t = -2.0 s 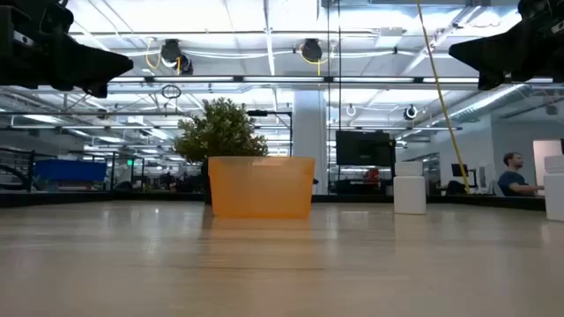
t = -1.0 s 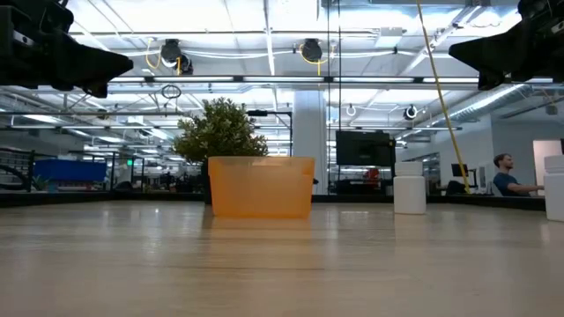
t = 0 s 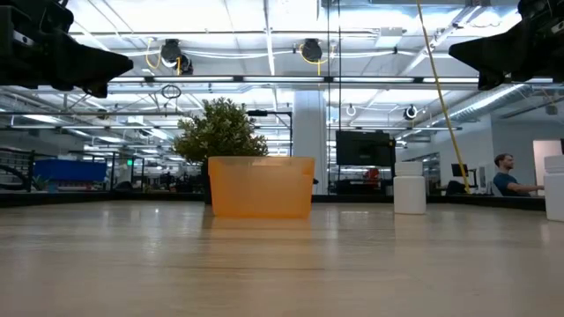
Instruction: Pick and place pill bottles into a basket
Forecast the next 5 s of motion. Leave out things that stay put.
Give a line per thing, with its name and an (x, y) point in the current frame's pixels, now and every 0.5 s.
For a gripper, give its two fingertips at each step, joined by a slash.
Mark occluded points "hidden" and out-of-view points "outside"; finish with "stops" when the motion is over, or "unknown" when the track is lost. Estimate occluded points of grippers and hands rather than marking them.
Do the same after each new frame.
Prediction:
white pill bottle: (410, 188) (410, 188) (410, 188) (410, 188) (410, 188) (410, 188) (412, 188) (413, 188) (413, 188) (413, 188) (377, 167)
robot's right gripper: (448, 48)/(448, 48) (448, 47)/(448, 47) (449, 35)/(449, 35) (445, 23)/(444, 25) (401, 45)/(395, 64) (365, 98)/(372, 108) (375, 147)/(387, 153) (394, 157)/(403, 161) (401, 160)/(410, 163) (408, 163)/(414, 165) (373, 143)/(378, 148)

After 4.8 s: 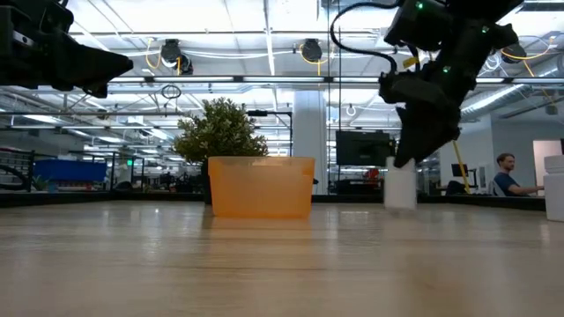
white pill bottle: (400, 183) (342, 142) (301, 83) (288, 104) hidden hidden hidden hidden hidden hidden hidden
robot's right gripper: (398, 158)/(404, 161) (346, 120)/(352, 125) (309, 66)/(315, 74) (294, 86)/(301, 92) (285, 126)/(291, 130) (289, 160)/(295, 162) (290, 171)/(297, 172) (286, 164)/(294, 166) (294, 121)/(301, 126) (360, 85)/(366, 96) (452, 83)/(457, 90)

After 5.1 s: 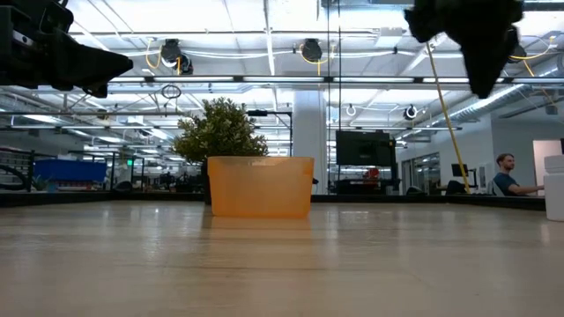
white pill bottle: (562, 188) (562, 188) (562, 188) (562, 188) (541, 187) (454, 164) (333, 92) (300, 6) (274, 0) (263, 62) (267, 116)
robot's right gripper: (472, 86)/(477, 90) (553, 115)/(561, 110) outside (562, 158)/outside (561, 157)/outside (464, 144)/(469, 150) (344, 81)/(350, 93) (309, 1)/(313, 15) outside (253, 33)/(258, 43) (284, 110)/(288, 117)

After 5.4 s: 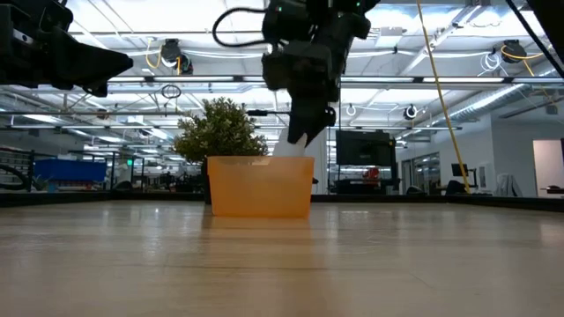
white pill bottle: (289, 151) (287, 168) (287, 171) hidden hidden hidden hidden hidden hidden hidden hidden
robot's right gripper: (297, 139)/(301, 146) (298, 160)/(301, 166) (298, 161)/(300, 166) (295, 159)/(297, 165) (328, 139)/(327, 147) (403, 59)/(399, 79) (544, 62)/(530, 89) outside outside outside outside

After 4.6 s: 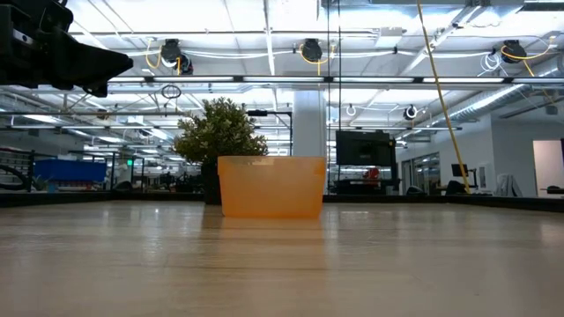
white pill bottle: hidden hidden hidden (364, 33) (287, 7) (256, 69) (256, 118) (278, 141) (295, 155) (303, 165) (296, 162)
robot's right gripper: outside outside outside (415, 53)/(425, 63) outside (259, 57)/(269, 67) (266, 113)/(277, 120) (289, 133)/(300, 138) (303, 138)/(314, 143) (310, 155)/(322, 160) (306, 152)/(316, 159)

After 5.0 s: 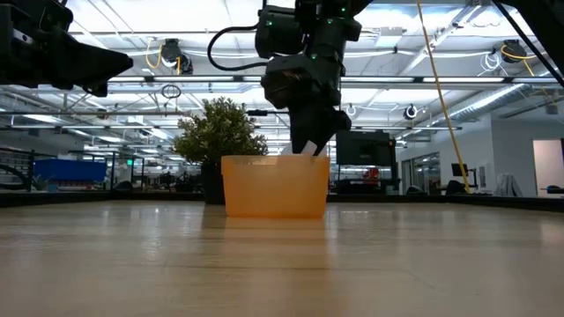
white pill bottle: (296, 162) (312, 169) (313, 173) (313, 175) stops
orange plastic basket: (276, 187) (290, 187) (290, 187) (292, 186) (295, 186) (298, 186) stops
robot's left gripper: (131, 62)/(127, 59) (131, 62)/(127, 59) (131, 62)/(127, 59) (131, 62)/(127, 59) (131, 62)/(127, 59) (131, 62)/(127, 59) (131, 62)/(127, 59) (131, 62)/(127, 59) (131, 62)/(127, 59) (131, 62)/(127, 59) (130, 52)/(125, 47)
robot's right gripper: (306, 152)/(316, 159) (323, 156)/(328, 160) (327, 155)/(331, 160) (329, 154)/(334, 161) (341, 129)/(344, 134) (335, 72)/(335, 72) (410, 72)/(410, 72) (448, 78)/(448, 78) (450, 87)/(450, 87) stops

